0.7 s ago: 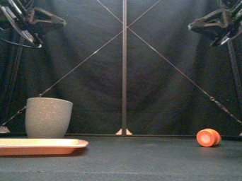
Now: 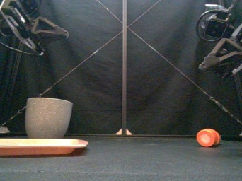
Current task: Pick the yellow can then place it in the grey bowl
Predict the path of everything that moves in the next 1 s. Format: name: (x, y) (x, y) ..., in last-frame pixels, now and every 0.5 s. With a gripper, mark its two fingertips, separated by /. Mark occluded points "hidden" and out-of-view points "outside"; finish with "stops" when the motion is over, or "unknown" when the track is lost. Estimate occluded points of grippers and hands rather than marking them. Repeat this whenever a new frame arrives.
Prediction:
right gripper: (200, 66)/(202, 69) (222, 67)/(208, 93) (241, 99)/(234, 118)

